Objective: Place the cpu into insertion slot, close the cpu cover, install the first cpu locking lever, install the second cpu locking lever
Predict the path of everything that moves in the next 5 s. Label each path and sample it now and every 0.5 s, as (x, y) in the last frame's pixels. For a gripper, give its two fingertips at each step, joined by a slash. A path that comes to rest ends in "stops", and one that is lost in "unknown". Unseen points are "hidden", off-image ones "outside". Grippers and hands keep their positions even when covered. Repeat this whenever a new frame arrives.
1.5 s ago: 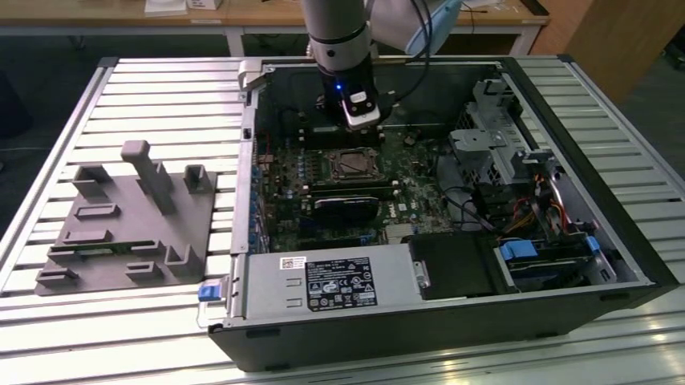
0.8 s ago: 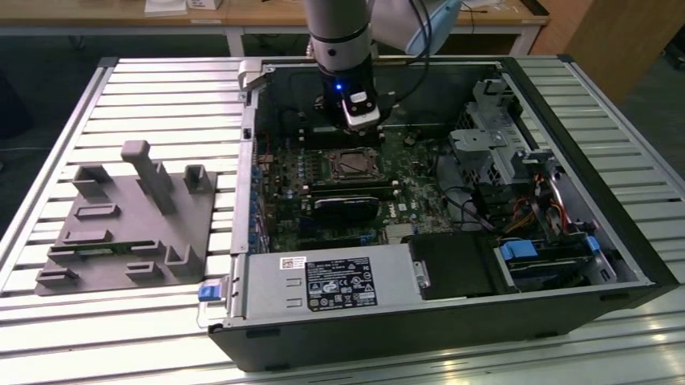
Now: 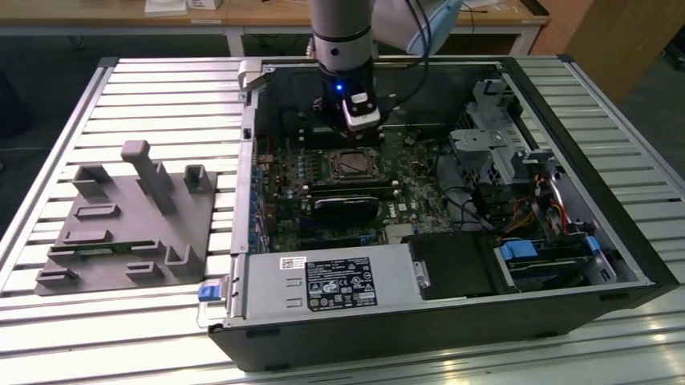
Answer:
gripper: (355, 152)/(354, 152) (353, 155)/(353, 155) (354, 160)/(354, 159) stops

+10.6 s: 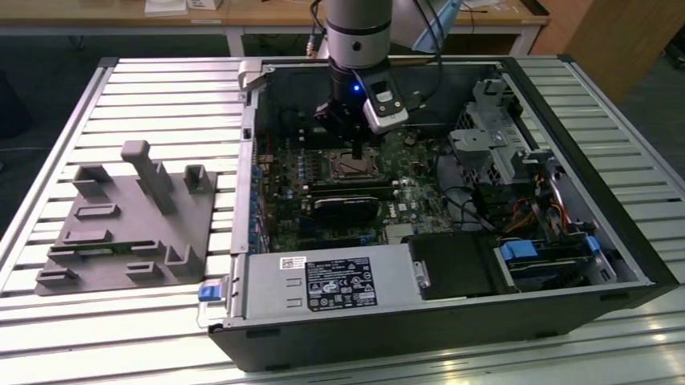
gripper: (359, 162)/(358, 162) (359, 163)/(359, 163) (359, 165)/(359, 165) (360, 167)/(359, 167) (360, 170)/(360, 170) (361, 174)/(360, 174) (360, 177)/(359, 177) (359, 178)/(358, 178) (358, 179)/(358, 179) (355, 179)/(354, 179) (353, 180)/(352, 180)

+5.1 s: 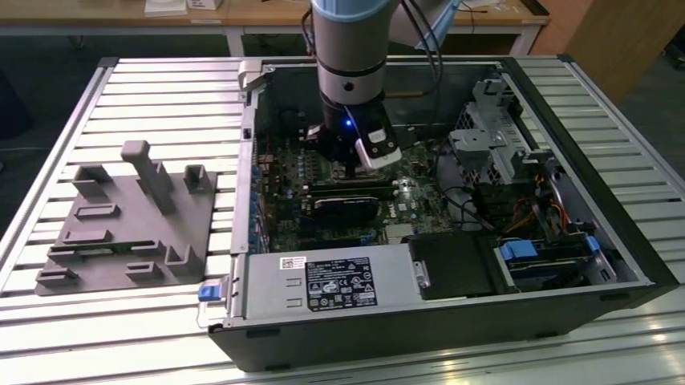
gripper: (352, 180)/(352, 180) (351, 182)/(350, 182) (348, 182)/(347, 182) (346, 180)/(345, 180) (345, 181)/(344, 181) (341, 181)/(340, 181) (338, 184)/(338, 184) (337, 184)/(337, 184) (336, 185)/(335, 184) stops

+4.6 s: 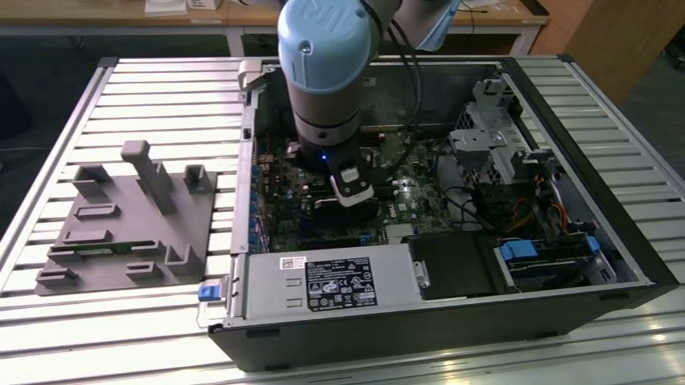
gripper: (333, 186)/(333, 186) (332, 186)/(331, 186) (330, 185)/(330, 185) (330, 185)/(330, 185) (330, 186)/(330, 186) (330, 182)/(330, 182) (331, 176)/(330, 176) (333, 176)/(333, 176) (340, 178)/(340, 178) (348, 178)/(348, 178) (353, 177)/(353, 177)

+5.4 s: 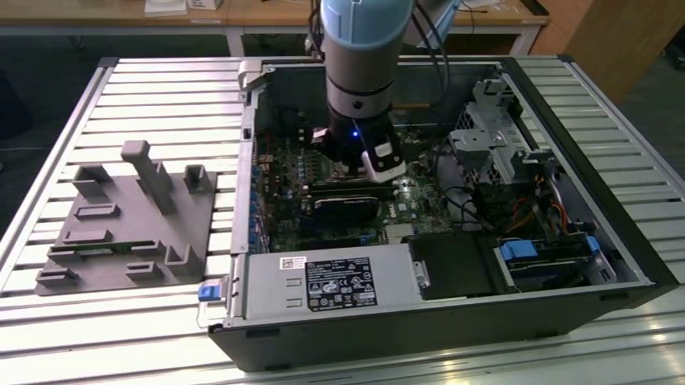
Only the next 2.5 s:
gripper: (355, 177)/(355, 177) (356, 173)/(355, 173) (355, 169)/(355, 169) (355, 168)/(354, 168) stops

